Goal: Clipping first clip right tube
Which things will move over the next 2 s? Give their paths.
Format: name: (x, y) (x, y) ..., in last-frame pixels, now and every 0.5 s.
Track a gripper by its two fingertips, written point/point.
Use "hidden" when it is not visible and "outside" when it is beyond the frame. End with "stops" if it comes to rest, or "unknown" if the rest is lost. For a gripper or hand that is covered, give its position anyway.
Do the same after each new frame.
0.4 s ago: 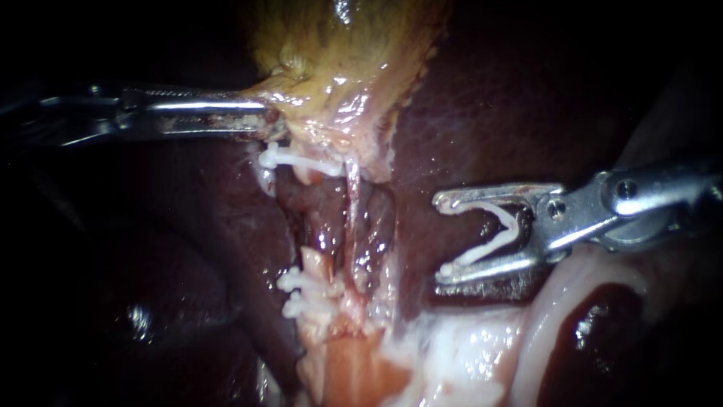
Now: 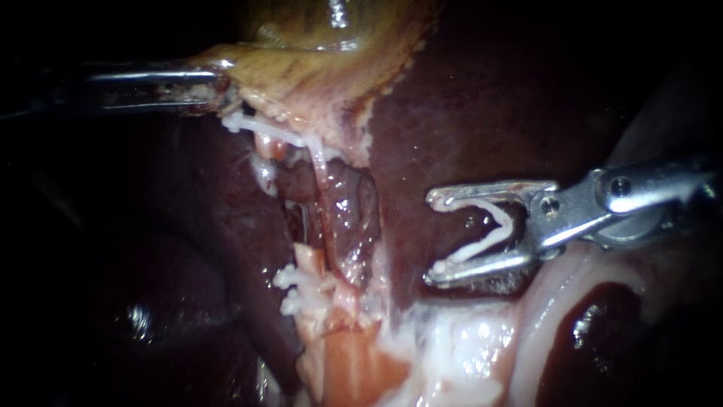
white surgical clip: (478, 232) (420, 223) (342, 275) (333, 324) (336, 330)
right gripper: (428, 198)/(427, 279) (374, 190)/(371, 269) (296, 248)/(302, 323) (270, 301)/(297, 373) (283, 324)/(297, 365)

